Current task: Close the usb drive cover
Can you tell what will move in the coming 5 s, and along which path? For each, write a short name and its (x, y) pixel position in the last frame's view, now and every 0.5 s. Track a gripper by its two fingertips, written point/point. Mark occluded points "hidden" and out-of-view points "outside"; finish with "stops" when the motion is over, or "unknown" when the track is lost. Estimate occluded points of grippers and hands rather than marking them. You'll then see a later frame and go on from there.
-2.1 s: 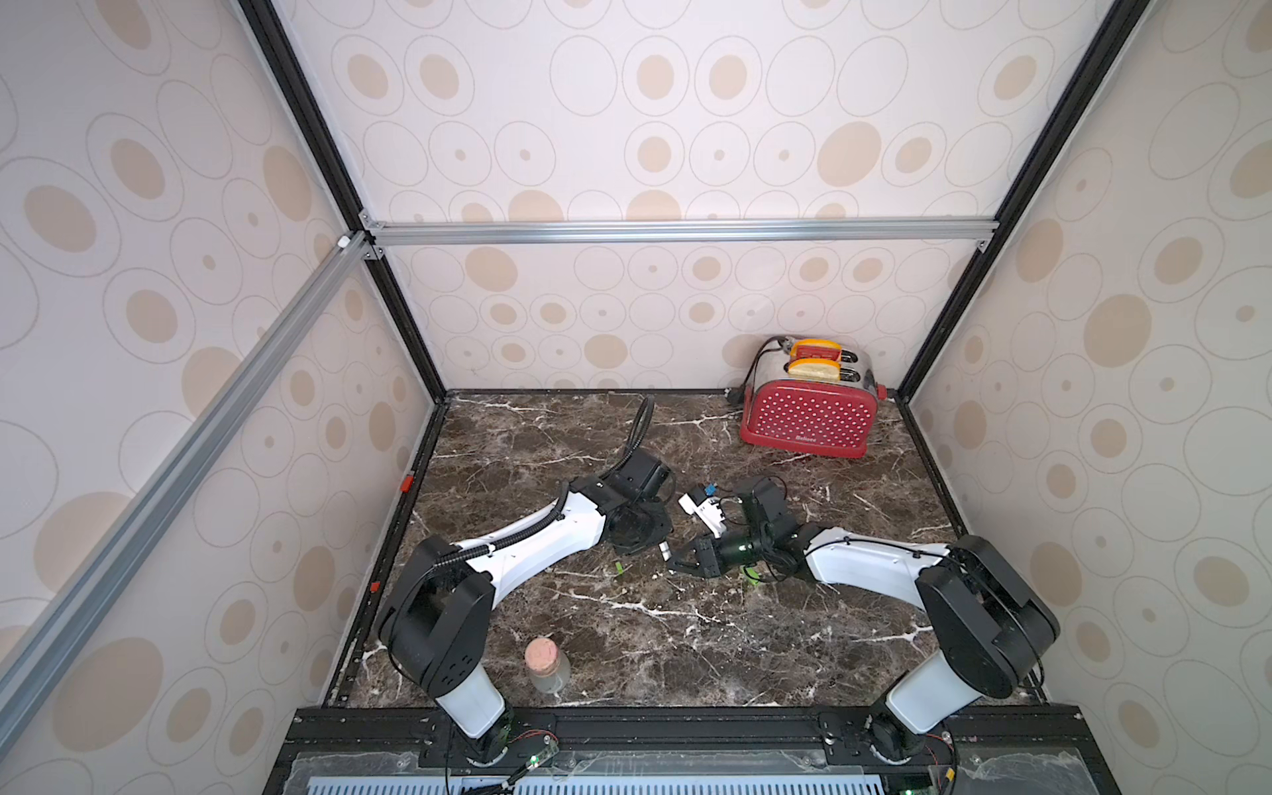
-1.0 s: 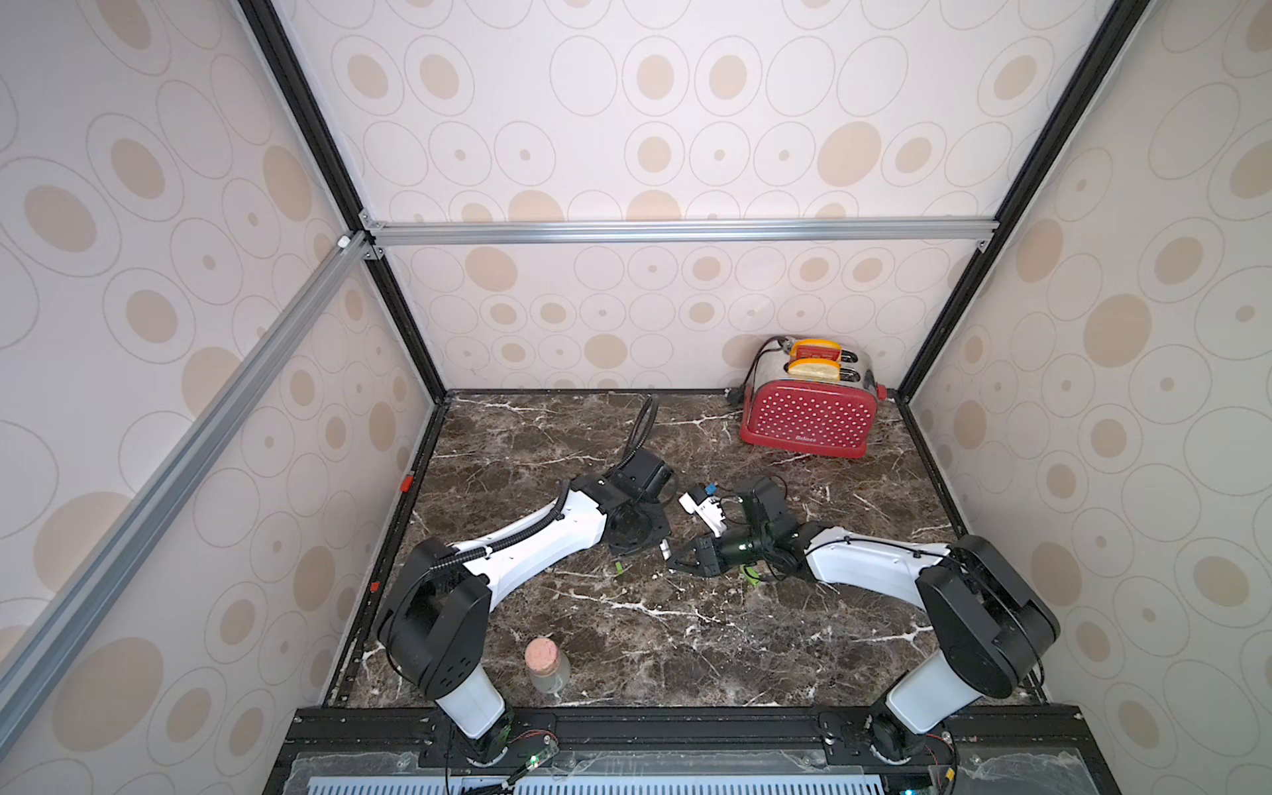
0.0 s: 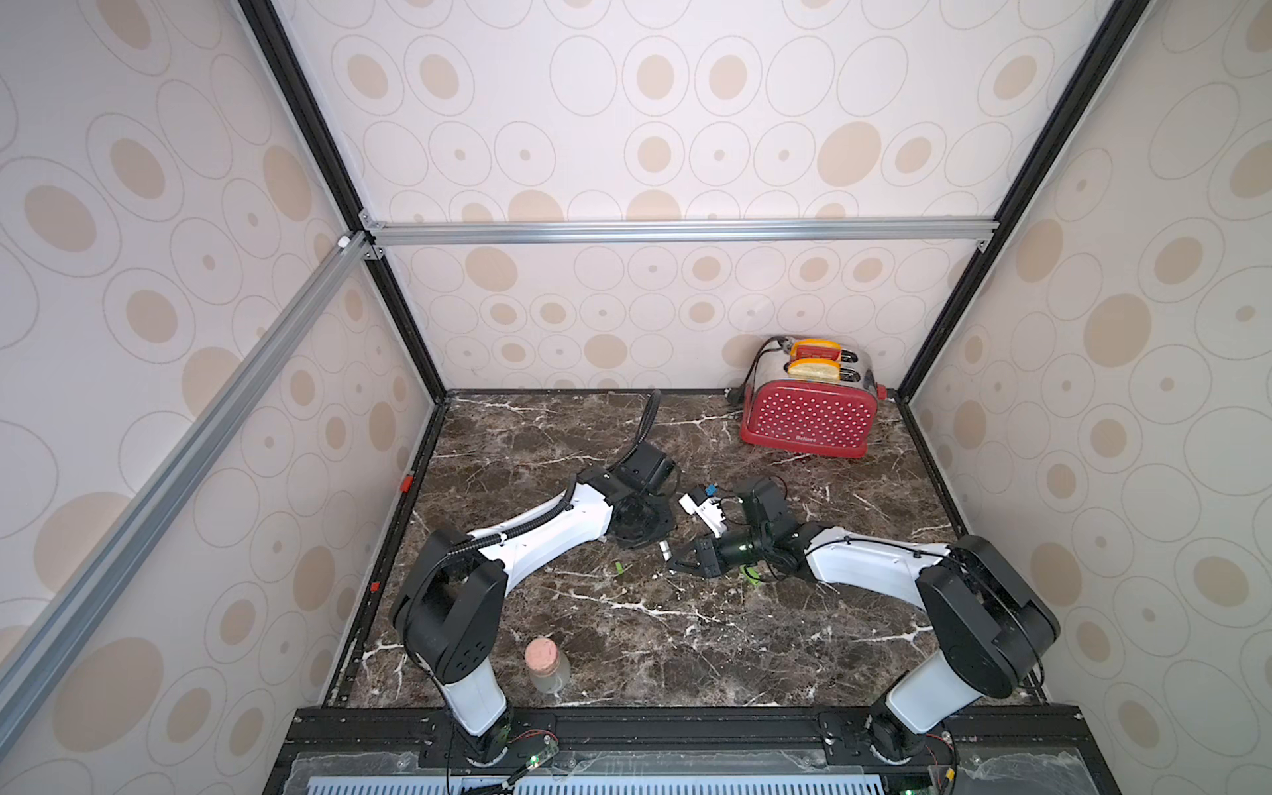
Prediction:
white usb drive: (666, 551) (666, 551) (666, 551) (666, 553) (666, 553) (667, 554) (669, 556) (672, 560) (690, 576) (709, 593) (713, 598)
left gripper: (656, 541)/(664, 535) (656, 541)/(664, 535) (656, 541)/(664, 535) (658, 545)/(666, 539) (660, 547)/(668, 541) (660, 548)/(669, 542) (657, 547)/(672, 539) (648, 543)/(673, 533) (626, 533)/(655, 523) (606, 530)/(636, 521) (595, 536)/(625, 528)
right gripper: (668, 564)/(672, 556) (668, 564)/(672, 556) (668, 565)/(672, 557) (668, 567)/(672, 559) (668, 568)/(672, 560) (669, 568)/(673, 560) (671, 570)/(675, 562) (673, 574)/(679, 566) (690, 588)/(697, 581) (710, 603)/(719, 597) (712, 607)/(722, 601)

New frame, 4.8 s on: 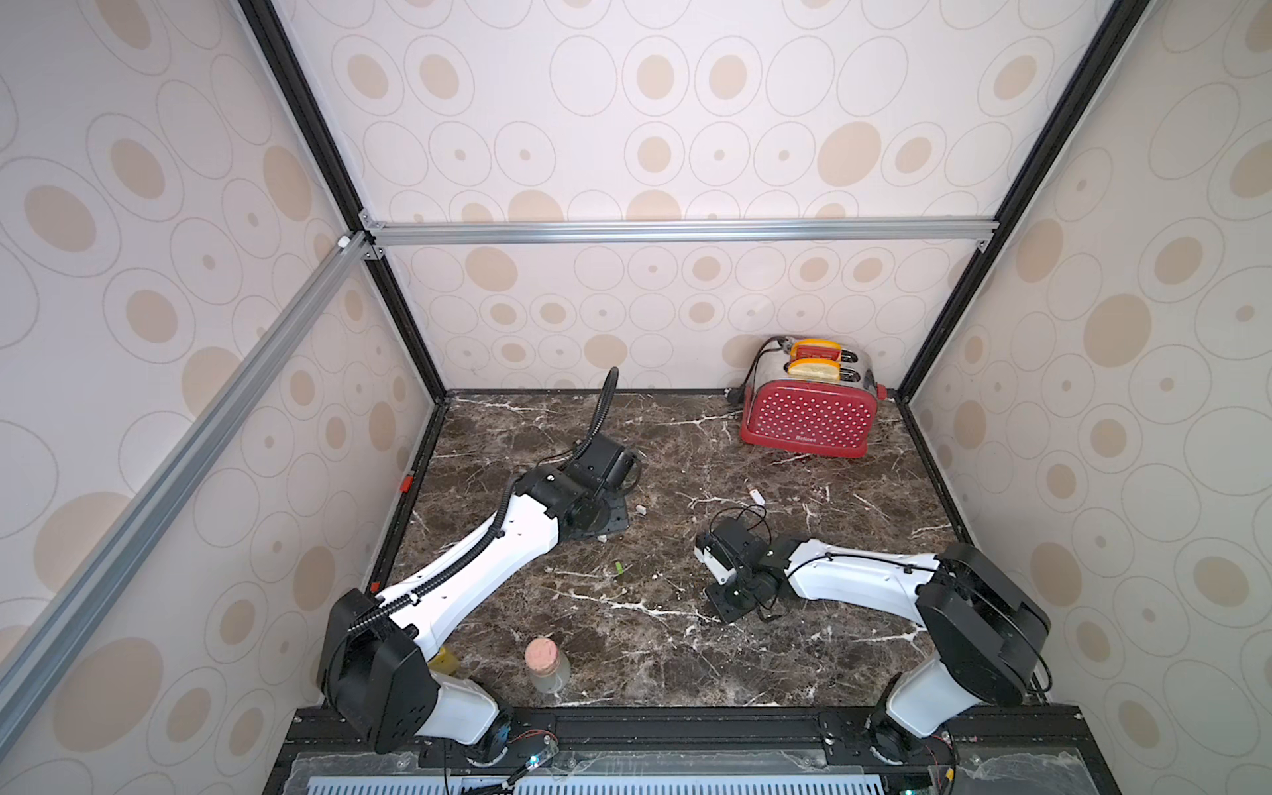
left gripper: (596, 535)/(626, 527) (594, 537)/(624, 529) (595, 543)/(625, 537) (597, 564)/(630, 557) (599, 568)/(633, 560) (603, 565)/(635, 559) stops
right gripper: (712, 606)/(721, 600) (713, 607)/(726, 600) (722, 597)/(740, 587) (742, 584)/(760, 574) stops

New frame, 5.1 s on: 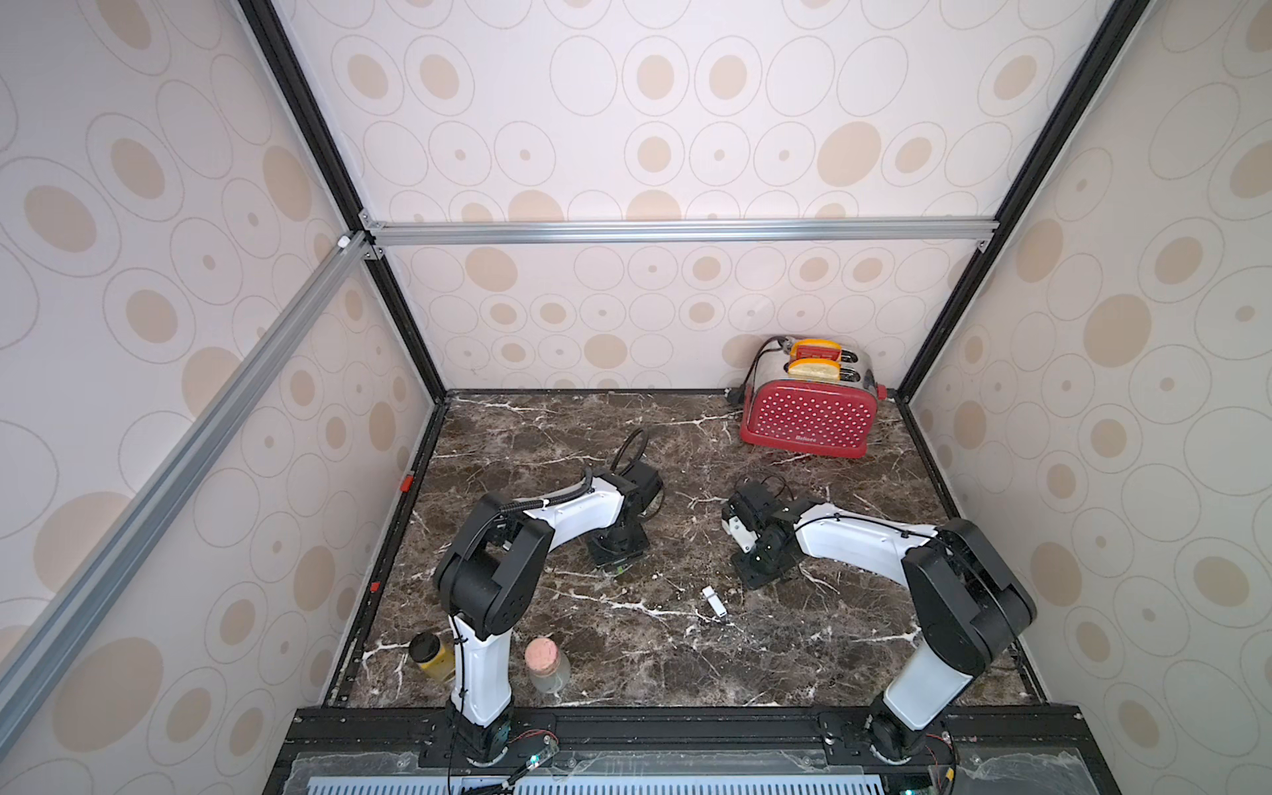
green usb drive: hidden hidden hidden hidden hidden hidden (713, 570) (691, 568) (668, 566) (662, 561) (657, 558)
left gripper: (610, 568)/(632, 560) (612, 568)/(628, 562) (614, 568)/(624, 564) (614, 568)/(624, 564) (614, 566)/(624, 562) (616, 557)/(626, 553) (622, 545)/(632, 539) (625, 540)/(634, 534) (628, 535)/(636, 529) (633, 538)/(641, 532) (638, 541)/(646, 535)
right gripper: (745, 580)/(765, 570) (747, 580)/(763, 572) (749, 580)/(761, 574) (749, 580)/(759, 574) (749, 581)/(759, 575) (740, 584)/(750, 578) (713, 582)/(721, 574) (692, 580)/(699, 572) (670, 578)/(676, 570) (664, 575)/(669, 567) (659, 572)/(665, 564)

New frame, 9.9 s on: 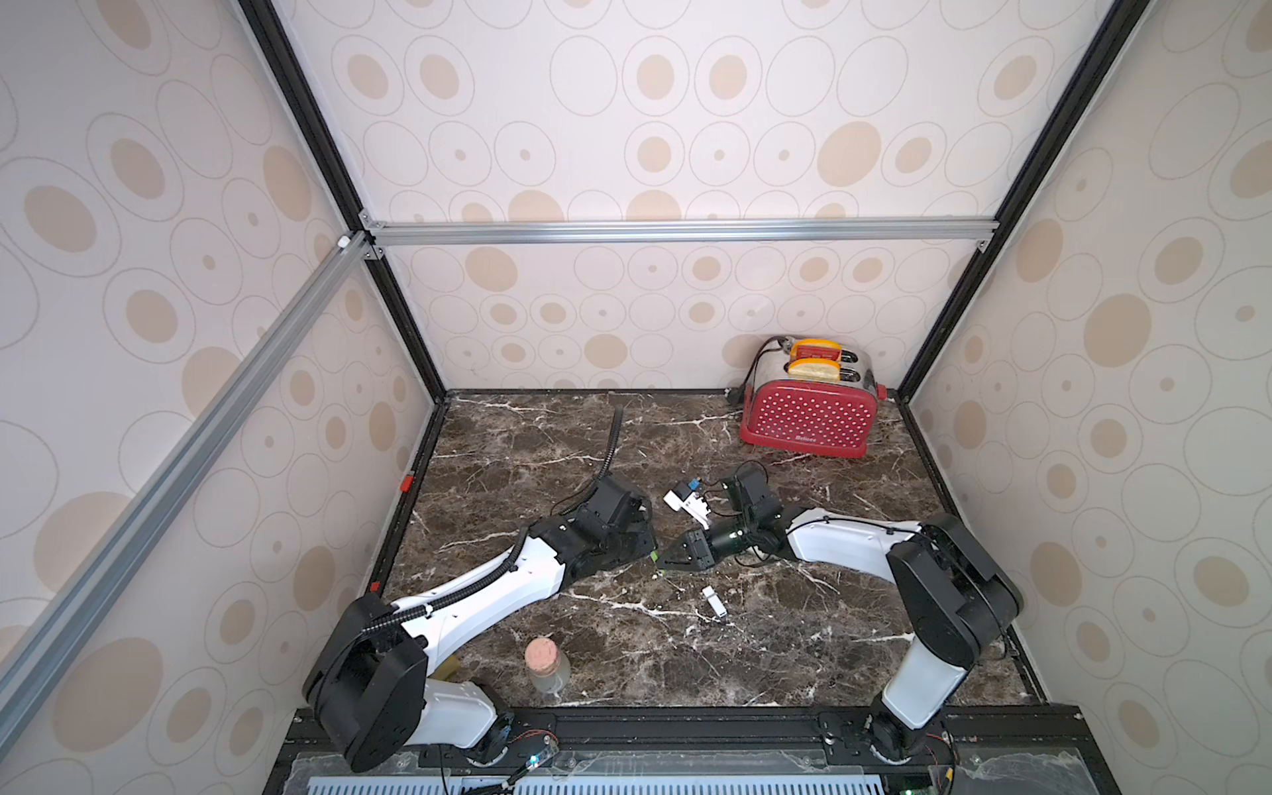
green usb drive: (656, 553) (657, 552) (657, 551) (658, 551) (661, 554) (665, 555) (676, 533) (686, 527) (718, 537) hidden hidden
green usb cap: hidden hidden hidden hidden hidden hidden (674, 525) (684, 519) (713, 529) hidden hidden
left gripper: (646, 549)/(654, 543) (647, 549)/(656, 543) (649, 549)/(658, 543) (650, 549)/(660, 543) (653, 552)/(663, 546) (655, 554)/(667, 547) (664, 578)/(686, 564) (647, 563)/(671, 550) (620, 553)/(646, 543) (616, 557)/(643, 545) (608, 559)/(636, 545)
right gripper: (658, 566)/(662, 558) (658, 565)/(662, 557) (658, 564)/(663, 556) (658, 562)/(664, 555) (661, 568)/(667, 560) (665, 567)/(671, 559) (678, 545)/(684, 537) (687, 540)/(693, 532) (720, 551)/(728, 543) (749, 587)/(759, 581) (749, 591)/(760, 585)

